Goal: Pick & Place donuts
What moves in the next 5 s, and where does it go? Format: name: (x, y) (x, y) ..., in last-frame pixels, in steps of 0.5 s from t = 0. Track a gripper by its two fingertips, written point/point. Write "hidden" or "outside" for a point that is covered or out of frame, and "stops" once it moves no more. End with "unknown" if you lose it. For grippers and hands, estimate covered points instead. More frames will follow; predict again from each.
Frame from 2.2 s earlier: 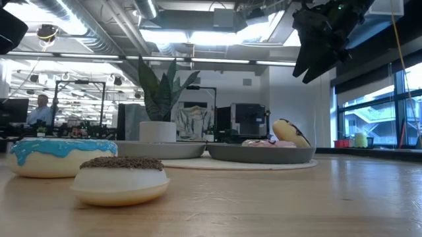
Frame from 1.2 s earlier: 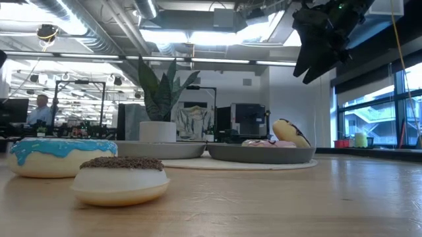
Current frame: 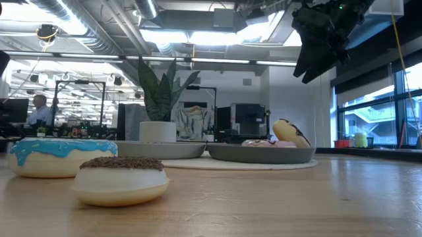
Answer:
small white donut with chocolate sprinkles: hidden hidden (103, 102) (157, 113) (154, 137) (154, 140) (154, 147) stops
robot's left gripper: outside outside (101, 104)/(103, 102) (152, 113)/(154, 112) (151, 136)/(152, 135) (149, 139)/(151, 138) (147, 140)/(153, 138) (161, 95)/(166, 88) (100, 95)/(105, 83) (63, 151)/(72, 145) (58, 160)/(67, 154)
robot's right gripper: (296, 77)/(304, 83) (296, 77)/(304, 83) (291, 73)/(299, 80) stops

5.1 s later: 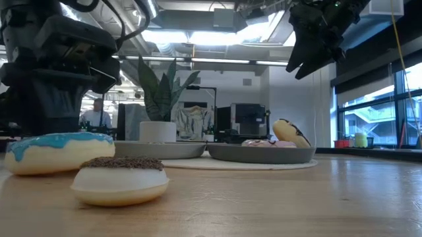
large blue-iced donut: (60, 153) (112, 119) (204, 75) (228, 108) (231, 129) (234, 134) (240, 134) stops
robot's left gripper: (58, 159)/(67, 154) (91, 136)/(92, 136) (206, 79)/(206, 79) (221, 114)/(221, 114) (221, 135)/(221, 135) (224, 134)/(226, 133) (223, 131)/(229, 129) (216, 89)/(221, 84) (179, 76)/(179, 65) (140, 94)/(128, 84) (149, 162)/(141, 161)
robot's right gripper: (288, 72)/(297, 78) (288, 72)/(296, 78) (290, 73)/(298, 79) (296, 79)/(304, 83) stops

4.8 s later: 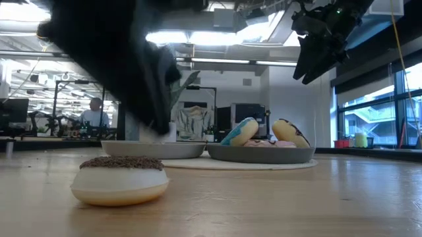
small white donut with chocolate sprinkles: (120, 182) (106, 175) (92, 169) (125, 99) (129, 127) (129, 144) (131, 147) (133, 147) stops
robot's left gripper: (163, 130)/(155, 126) (125, 171)/(118, 172) (119, 171)/(118, 171) (127, 87)/(127, 87) (132, 122)/(132, 122) (130, 139)/(130, 139) (131, 145)/(132, 145) (134, 137)/(138, 138) (146, 112)/(151, 112) (179, 88)/(185, 83) (178, 86)/(184, 82)
robot's right gripper: (296, 79)/(304, 84) (296, 79)/(304, 84) (295, 79)/(303, 83) (294, 78)/(303, 84) (292, 77)/(302, 83) (292, 76)/(301, 82) (291, 76)/(301, 82) (291, 76)/(301, 82) (292, 39)/(292, 54) (393, 27)/(359, 58) outside

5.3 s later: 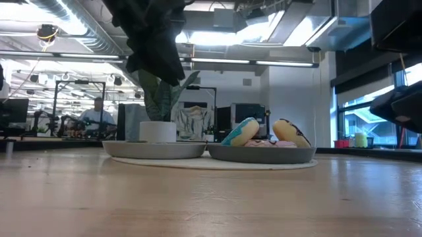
small orange-topped donut: hidden hidden (270, 84) (204, 101) (179, 121) (180, 137) (178, 142) (176, 145) stops
robot's left gripper: (177, 85)/(182, 80) (172, 85)/(177, 80) (148, 49)/(153, 44) (145, 36)/(149, 30) (144, 37)/(148, 32) (141, 40)/(145, 35) (141, 40)/(144, 35) (141, 40)/(145, 35) (141, 40)/(145, 35) (137, 38)/(140, 34) (140, 1)/outside
robot's right gripper: outside outside (255, 78)/(254, 78) (186, 84)/(187, 85) (176, 124)/(177, 125) (178, 133)/(180, 133) (179, 145)/(181, 145) (178, 146)/(181, 147) (177, 134)/(184, 136) (196, 79)/(200, 86) (270, 17)/(266, 29)

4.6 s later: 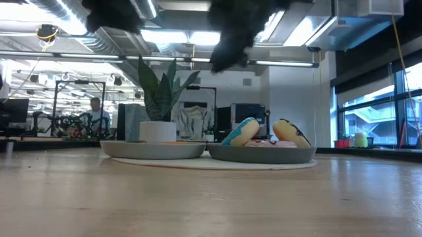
robot's left gripper: (139, 34)/(143, 29) (134, 6)/outside (126, 36)/(125, 27) (119, 42)/(118, 35) (118, 52)/(117, 45) (117, 60)/(117, 54) (118, 62)/(118, 56) (118, 62)/(118, 56) (118, 63)/(119, 58) (118, 68)/(118, 63) (118, 68)/(118, 63)
robot's right gripper: (208, 70)/(210, 77) (292, 8)/(286, 21) (334, 2)/(323, 18) (346, 1)/(333, 17) (343, 9)/(332, 23) (345, 5)/(333, 19) (346, 6)/(334, 20) (348, 17)/(337, 30) (342, 31)/(332, 42) (341, 55)/(332, 65) (341, 55)/(332, 65)

